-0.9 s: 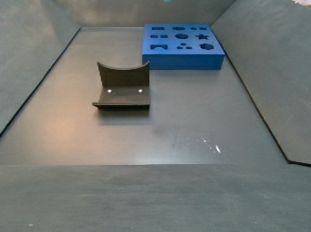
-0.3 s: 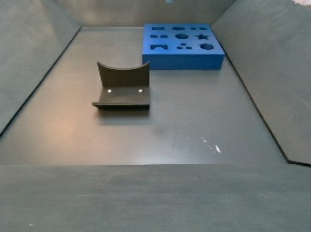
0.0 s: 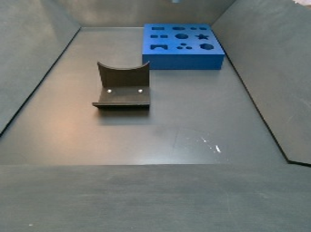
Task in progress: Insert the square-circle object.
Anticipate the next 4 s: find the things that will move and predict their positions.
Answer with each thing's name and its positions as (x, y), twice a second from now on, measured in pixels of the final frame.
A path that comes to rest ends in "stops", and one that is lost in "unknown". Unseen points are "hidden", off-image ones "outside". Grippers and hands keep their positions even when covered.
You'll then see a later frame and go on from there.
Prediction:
light blue square-circle peg: (175, 1) (187, 2) (196, 6) (199, 10) (200, 13) stops

